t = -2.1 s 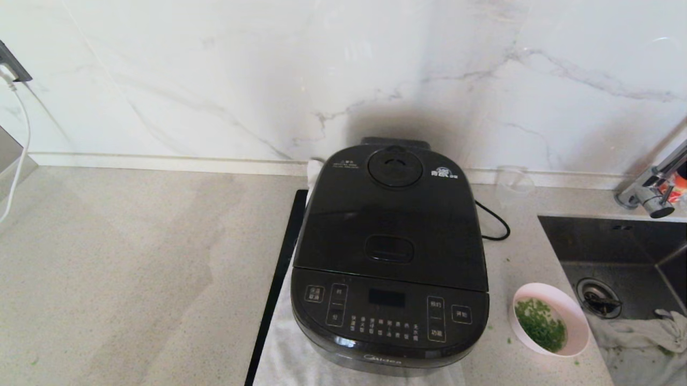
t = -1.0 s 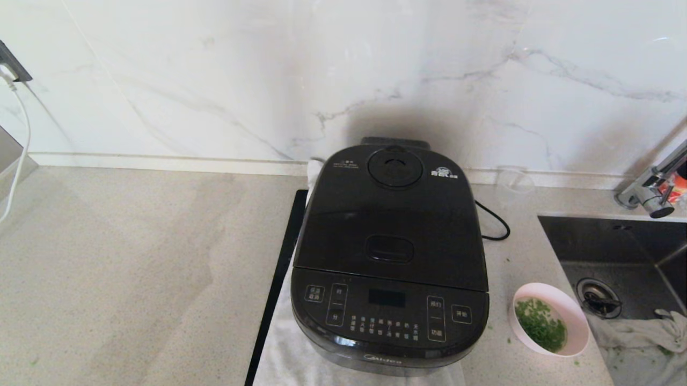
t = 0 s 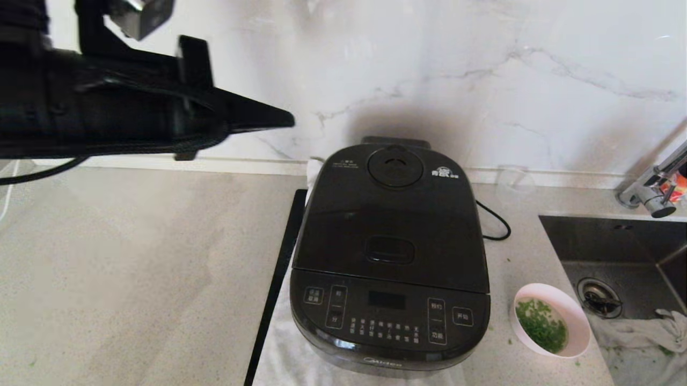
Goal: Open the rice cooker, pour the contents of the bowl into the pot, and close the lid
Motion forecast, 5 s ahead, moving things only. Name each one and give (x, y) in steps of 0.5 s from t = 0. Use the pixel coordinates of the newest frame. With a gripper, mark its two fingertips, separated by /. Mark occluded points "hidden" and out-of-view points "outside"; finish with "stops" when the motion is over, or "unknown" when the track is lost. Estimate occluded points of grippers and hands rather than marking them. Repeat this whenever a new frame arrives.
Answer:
rice cooker lid: (391, 214) (391, 214) (391, 214) (391, 214) (391, 214) (391, 214) (391, 214) (400, 172) (410, 123) (419, 84) (419, 84)
left gripper: (293, 118)/(293, 123) (360, 178)/(360, 183) (385, 209)/(385, 214) (390, 226)/(390, 231) (394, 243)/(394, 248) (390, 249)/(390, 253) (391, 253)/(391, 257) (292, 186)/(293, 191) (179, 108)/(180, 115) (102, 106)/(104, 117) (195, 305)/(195, 320)

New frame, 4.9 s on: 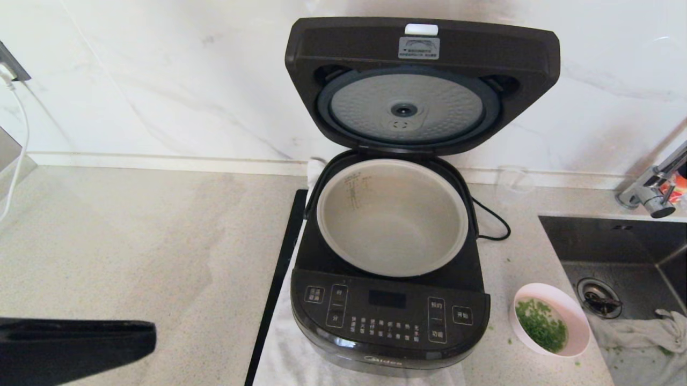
rice cooker lid: (419, 84) (419, 84) (419, 84) (419, 84) (419, 84) (419, 83) (419, 77) (420, 70) (420, 61) stops
left gripper: (153, 327)/(153, 344) (306, 244)/(306, 255) (399, 166)/(400, 177) (418, 134)/(419, 144) (437, 103)/(438, 110) (454, 72)/(455, 79) (453, 61)/(455, 68) (453, 50)/(454, 56) (456, 32)/(457, 39) (457, 42)/(458, 49) (436, 63)/(437, 70)

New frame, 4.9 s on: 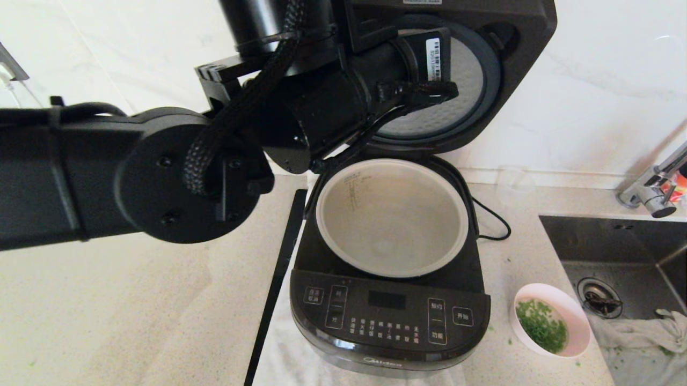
left gripper: (445, 59)/(447, 65) (358, 94)/(360, 101) (121, 146)/(129, 153) outside outside outside outside outside outside outside outside

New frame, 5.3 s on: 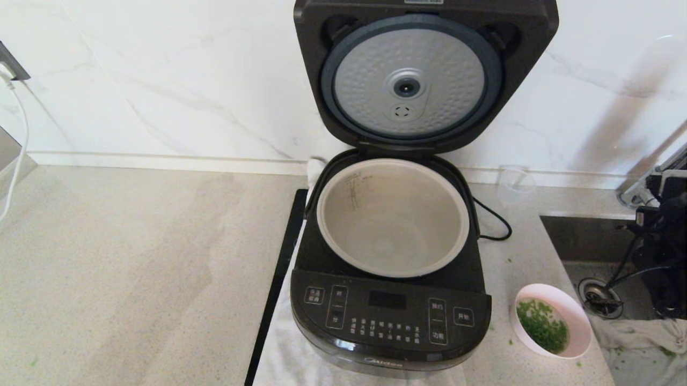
right gripper: (625, 225)/(647, 187) (615, 219)/(632, 183) (614, 215)/(629, 181) (613, 212)/(628, 179) (613, 207)/(627, 175) (614, 201)/(627, 170) (610, 197)/(621, 167) (609, 197)/(619, 167) (610, 201)/(620, 171) (613, 204)/(623, 174) (615, 208)/(626, 178)

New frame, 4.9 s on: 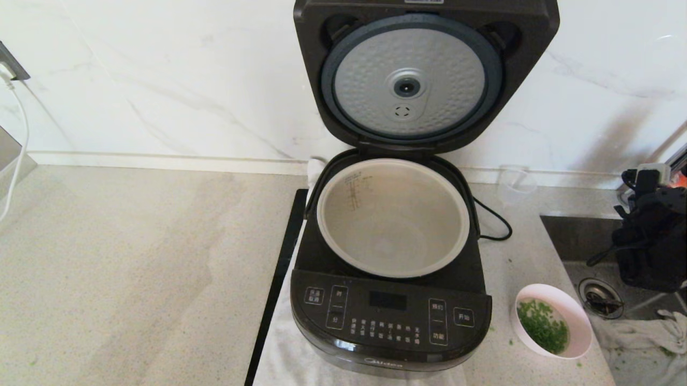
right gripper: (615, 207)/(626, 177) (616, 211)/(627, 180) (610, 187)/(626, 148) (619, 255)/(638, 195) (628, 324)/(651, 241) (639, 376)/(654, 282) (646, 385)/(647, 300) (633, 384)/(643, 301) (607, 376)/(630, 296) (581, 369)/(618, 292) (564, 350)/(610, 282)

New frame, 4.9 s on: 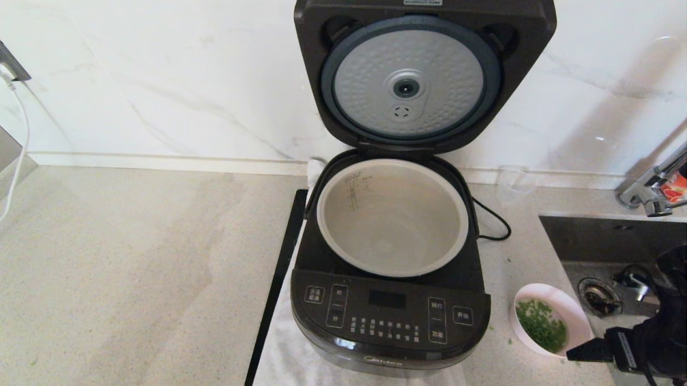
pink bowl of chopped greens: (551, 321) (551, 321) (551, 321) (554, 321) (559, 321) (562, 314) (581, 296) (635, 280) (675, 284) (686, 288) hidden
right gripper: (566, 355)/(612, 279) (556, 323)/(596, 303) (547, 315)/(581, 320) (554, 319)/(577, 324) (566, 324)/(573, 326) (572, 320)/(577, 323) (593, 307)/(598, 310) (647, 296)/(652, 301) outside outside outside

